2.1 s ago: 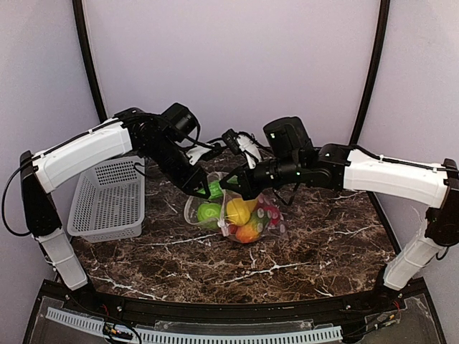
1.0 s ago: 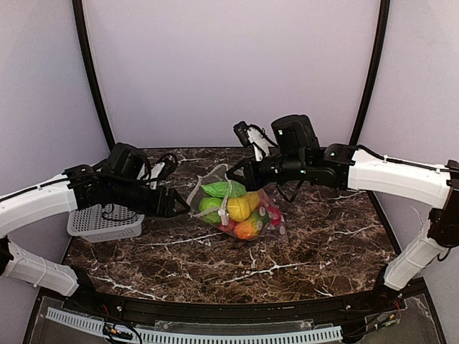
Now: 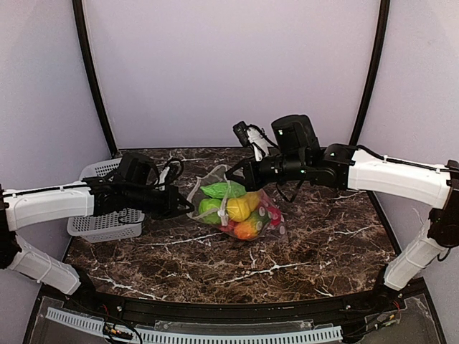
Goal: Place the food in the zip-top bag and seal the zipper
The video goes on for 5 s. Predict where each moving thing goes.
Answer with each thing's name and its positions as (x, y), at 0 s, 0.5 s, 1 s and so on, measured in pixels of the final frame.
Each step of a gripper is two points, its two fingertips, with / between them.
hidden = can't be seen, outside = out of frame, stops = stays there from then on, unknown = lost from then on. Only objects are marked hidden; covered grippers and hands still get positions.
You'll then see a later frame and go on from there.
clear zip-top bag: (237, 206) (227, 199) (217, 191) (210, 192) (209, 192) (207, 192) (202, 192) (202, 198) (203, 201) (202, 204) (201, 206)
long green gourd: (223, 190) (219, 184) (215, 178) (205, 176) (204, 177) (202, 177) (193, 181) (190, 187) (191, 189) (190, 191) (187, 194)
round green fruit: (211, 211) (212, 204) (213, 197) (215, 193) (215, 193) (213, 194) (210, 196) (208, 202) (208, 204) (209, 206) (210, 207)
yellow fruit: (239, 209) (235, 200) (232, 192) (225, 193) (225, 193) (223, 192) (215, 188) (214, 192) (215, 193) (214, 194) (210, 195)
orange-green mango: (249, 227) (238, 223) (227, 219) (222, 214) (221, 215) (221, 214) (221, 213) (223, 218) stops
left gripper: (193, 211)/(194, 208) (199, 186)/(200, 183) (204, 161)/(205, 158) (197, 152)/(198, 149) (196, 152)/(196, 149) (193, 153)/(194, 150) (183, 151)/(184, 148) (192, 150)/(188, 137) (209, 158)/(207, 145) (217, 169)/(218, 161) (218, 177)/(220, 172)
right gripper: (226, 176)/(226, 173) (226, 168)/(226, 165) (225, 161)/(225, 158) (234, 161)/(233, 156) (241, 178)/(241, 174) (235, 182)/(235, 178) (228, 174)/(228, 171) (221, 177)/(221, 174) stops

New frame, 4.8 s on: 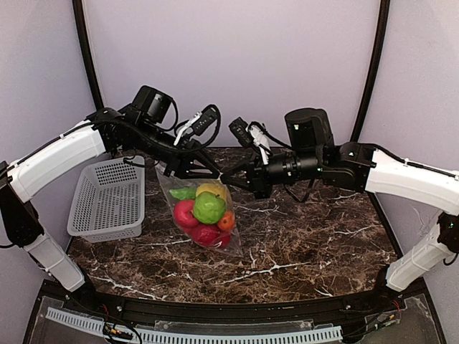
clear zip-top bag: (201, 206) (202, 206) (201, 204) (203, 205) (208, 202) (214, 198) (225, 194) (239, 192) (243, 192) (245, 190) (247, 190)
long green gourd: (188, 193) (186, 196) (186, 196) (187, 201) (190, 199) (193, 198) (204, 196) (218, 195) (221, 194) (224, 190) (230, 182)
round green fruit: (209, 207) (212, 207) (214, 204) (219, 205) (226, 204) (234, 199) (246, 194) (260, 191) (263, 191) (266, 187) (269, 182)
yellow fruit: (211, 195) (208, 194) (207, 194) (208, 197) (210, 194) (212, 192) (223, 189) (236, 187) (240, 187) (241, 185) (238, 189)
orange-green mango: (225, 220) (227, 218) (228, 216) (232, 218) (235, 214) (234, 213) hidden hidden hidden (260, 204) (262, 203)
left gripper: (218, 177)/(220, 173) (219, 176)/(221, 172) (219, 170)/(221, 166) (216, 165)/(218, 161) (212, 168)/(214, 164) (206, 165)/(208, 162) (202, 163)/(204, 160) (198, 164)/(200, 161) (195, 164)/(197, 161) (197, 160)/(198, 158) (191, 155)/(193, 152)
right gripper: (221, 179)/(221, 176) (222, 178)/(222, 175) (226, 171)/(226, 169) (235, 167)/(235, 164) (244, 168)/(244, 165) (258, 162)/(258, 159) (271, 158)/(271, 155) (284, 155)/(284, 152) (287, 154)/(287, 152) (286, 152)/(285, 149) (286, 149)/(285, 145)

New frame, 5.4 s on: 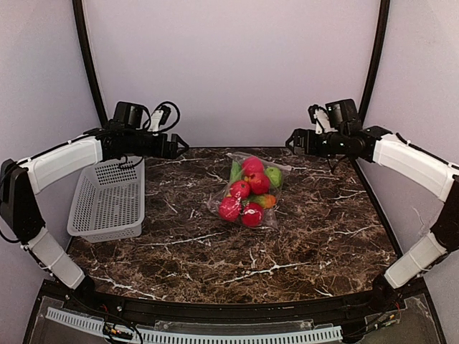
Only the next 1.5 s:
left gripper: (186, 150)/(189, 146) (128, 163)/(132, 155) (103, 175)/(106, 162) (99, 177)/(101, 163)
right gripper: (287, 147)/(285, 143) (332, 159)/(334, 152) (348, 171)/(348, 161) (352, 174)/(351, 163)

